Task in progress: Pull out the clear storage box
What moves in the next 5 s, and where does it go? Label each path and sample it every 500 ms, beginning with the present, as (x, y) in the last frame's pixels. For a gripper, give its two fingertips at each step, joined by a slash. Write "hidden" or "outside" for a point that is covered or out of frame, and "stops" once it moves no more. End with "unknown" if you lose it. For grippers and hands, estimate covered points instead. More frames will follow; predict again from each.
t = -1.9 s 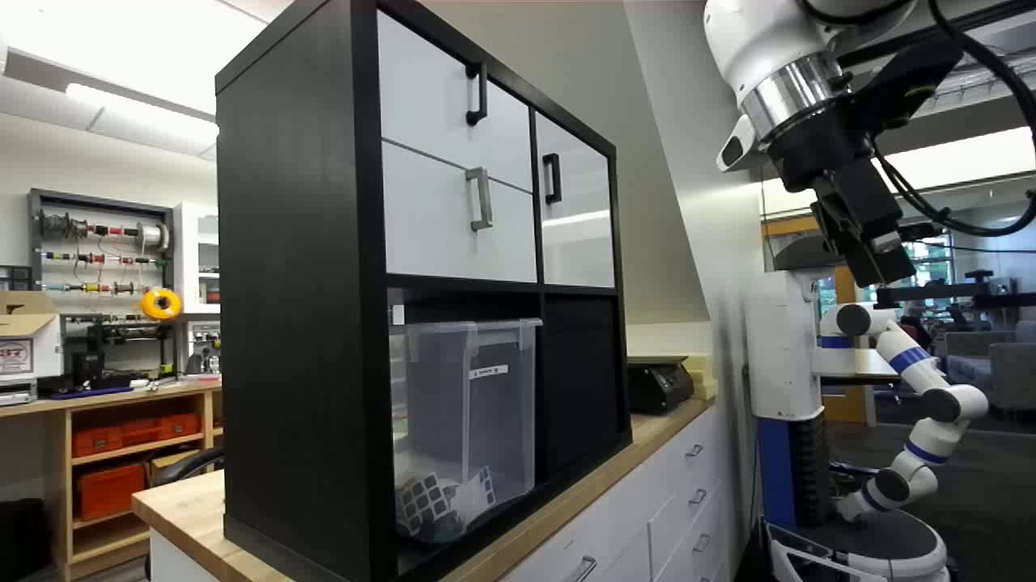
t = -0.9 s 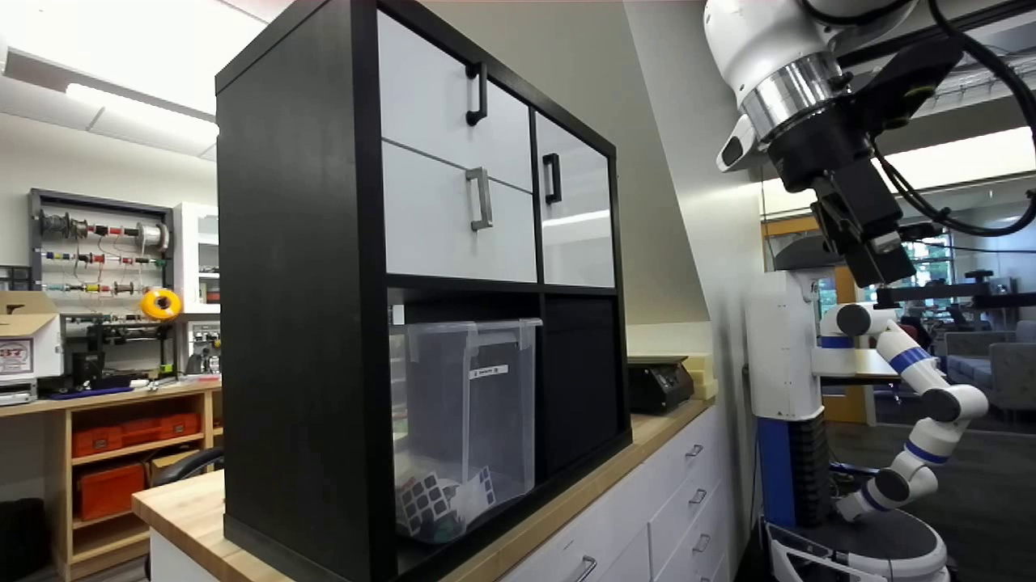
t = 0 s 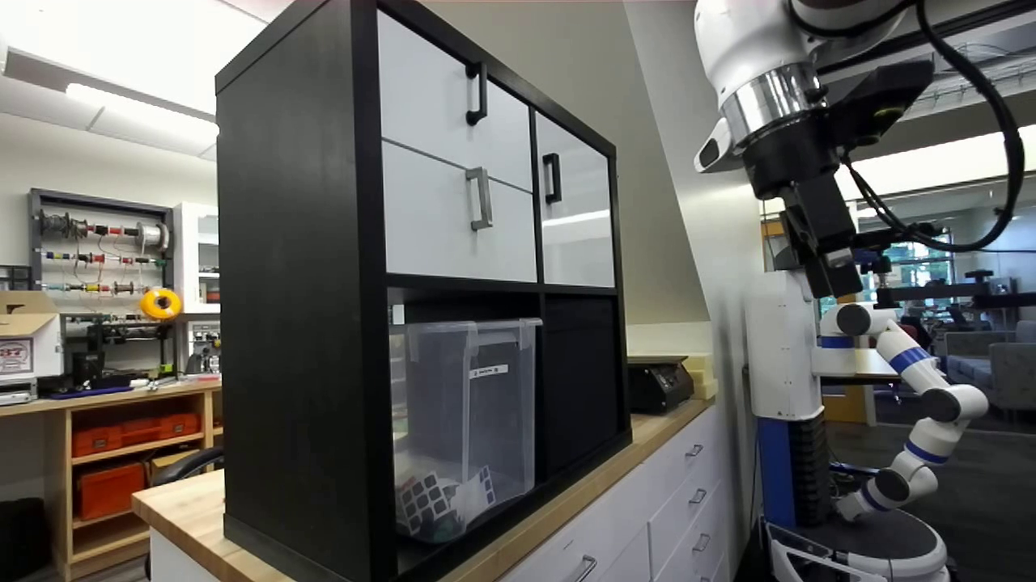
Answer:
gripper: (826, 296)/(846, 295) (747, 329)/(761, 337) (668, 331)/(674, 342) (635, 328)/(637, 338) (635, 328)/(637, 338) (628, 331)/(630, 343) (603, 336)/(605, 354) (576, 335)/(577, 357) (547, 318)/(552, 343) (527, 302)/(539, 330) (513, 301)/(530, 331)

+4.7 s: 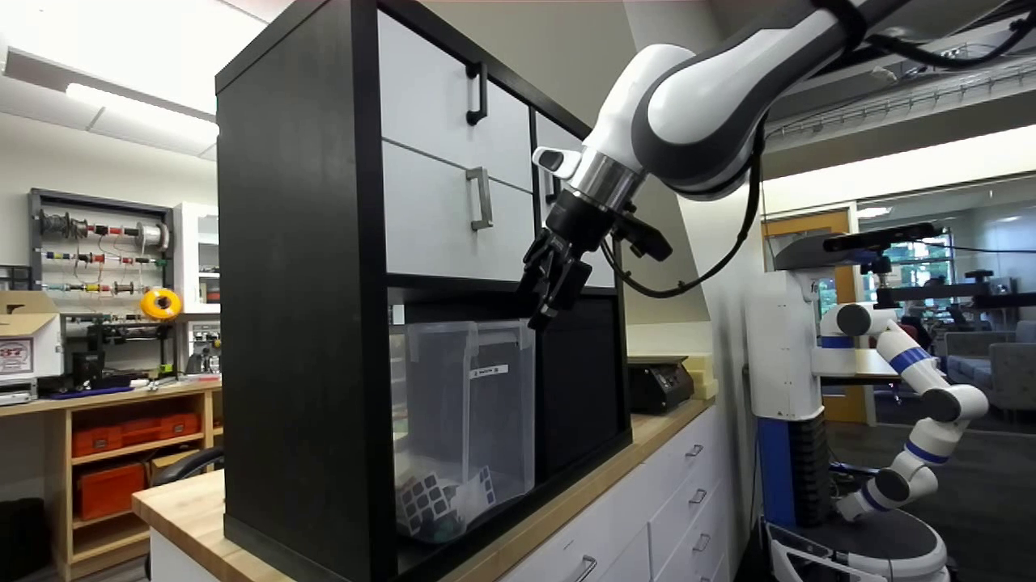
clear plastic storage box: (444, 424) (444, 424) (444, 424) (444, 424) (444, 424) (444, 424) (444, 424) (449, 424) (466, 429) (488, 434) (499, 440)
gripper: (520, 299)/(535, 328) (507, 307)/(526, 339) (489, 305)/(507, 339) (472, 306)/(488, 341) (452, 323)/(469, 359) (445, 329)/(461, 363) (444, 329)/(452, 347) (452, 329)/(458, 339) (487, 326)/(495, 337) (534, 322)/(545, 332) (568, 316)/(590, 334)

